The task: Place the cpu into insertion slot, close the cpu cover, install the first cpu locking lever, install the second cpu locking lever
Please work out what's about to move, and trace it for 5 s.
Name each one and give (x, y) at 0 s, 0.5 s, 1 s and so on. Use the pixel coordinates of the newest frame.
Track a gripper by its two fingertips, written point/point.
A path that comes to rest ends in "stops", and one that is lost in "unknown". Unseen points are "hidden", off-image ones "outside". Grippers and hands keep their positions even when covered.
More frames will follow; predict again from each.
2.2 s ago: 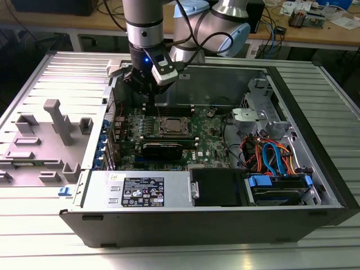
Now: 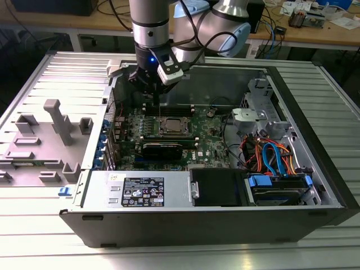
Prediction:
metal cpu locking lever: (160, 110) (164, 111) (168, 111) stops
gripper: (157, 104)/(157, 104) (159, 104)/(159, 104) (162, 104)/(162, 104) (166, 104)/(165, 104) (167, 105)/(166, 105) (167, 105)/(167, 105) (168, 106)/(167, 106) stops

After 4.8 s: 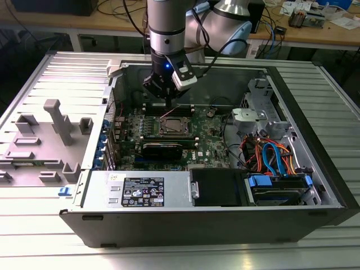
gripper: (169, 107)/(169, 107) (169, 108)/(169, 108) (169, 108)/(169, 108) (169, 108)/(169, 108) (170, 108)/(169, 108) (171, 108)/(170, 108) (171, 108)/(171, 108) (172, 108)/(172, 108) (173, 108)/(173, 108) (174, 109)/(174, 109) (176, 110)/(176, 110)

